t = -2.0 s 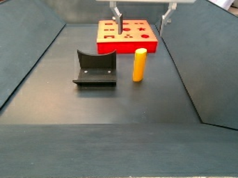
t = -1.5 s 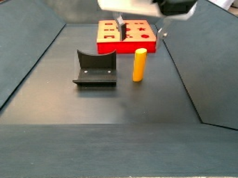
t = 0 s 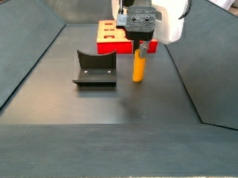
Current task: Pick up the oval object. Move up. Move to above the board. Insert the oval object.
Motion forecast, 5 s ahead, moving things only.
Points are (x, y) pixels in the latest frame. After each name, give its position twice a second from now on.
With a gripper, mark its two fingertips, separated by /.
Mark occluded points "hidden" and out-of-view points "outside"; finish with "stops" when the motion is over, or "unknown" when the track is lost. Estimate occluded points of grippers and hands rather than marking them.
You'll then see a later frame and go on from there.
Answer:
yellow oval peg: (139, 65) (140, 64) (139, 66) (140, 57) (146, 40) (154, 22) (162, 4) (156, 0) hidden hidden hidden
gripper: (134, 52)/(143, 57) (135, 53)/(143, 59) (134, 53)/(143, 59) (135, 42)/(145, 47) (140, 25)/(150, 31) outside outside outside outside outside outside

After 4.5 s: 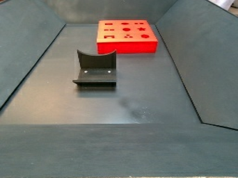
yellow oval peg: hidden hidden (131, 0) (128, 3) (124, 8) (122, 11) (124, 12) (126, 14) (126, 16) stops
gripper: outside outside outside outside outside outside/(127, 0) (119, 2)/(128, 2) (121, 4)/(130, 4) (121, 7)/(130, 7) stops

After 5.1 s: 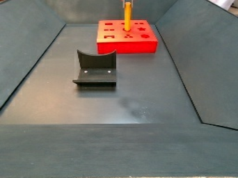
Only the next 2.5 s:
yellow oval peg: (128, 16) (126, 16) (125, 16) (125, 20) (125, 25) (125, 29)
gripper: (123, 7)/(132, 6) (121, 6)/(130, 6) (121, 6)/(130, 6) (122, 9)/(131, 9) (122, 15)/(131, 15) (121, 21)/(130, 20)

